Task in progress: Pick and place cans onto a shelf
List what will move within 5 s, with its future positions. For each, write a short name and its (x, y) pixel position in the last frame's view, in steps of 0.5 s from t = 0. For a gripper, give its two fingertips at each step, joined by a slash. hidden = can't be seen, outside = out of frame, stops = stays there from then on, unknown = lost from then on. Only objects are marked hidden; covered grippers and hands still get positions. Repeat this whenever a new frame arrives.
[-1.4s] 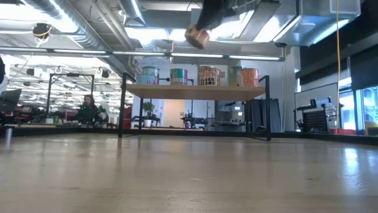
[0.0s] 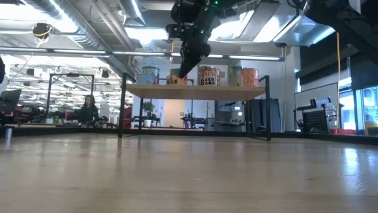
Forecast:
robot's right gripper: (181, 78)/(181, 78) (188, 60)/(188, 60) (207, 7)/(207, 7) outside outside outside outside outside outside outside outside

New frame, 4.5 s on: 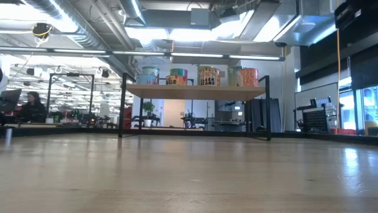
robot's left gripper: outside outside outside outside (79, 9)/(79, 9) (89, 31)/(89, 31) (90, 42)/(90, 42) stops
robot's right gripper: outside outside (319, 26)/(319, 27) (323, 36)/(323, 36) (328, 34)/(327, 34) (328, 37)/(327, 37) stops

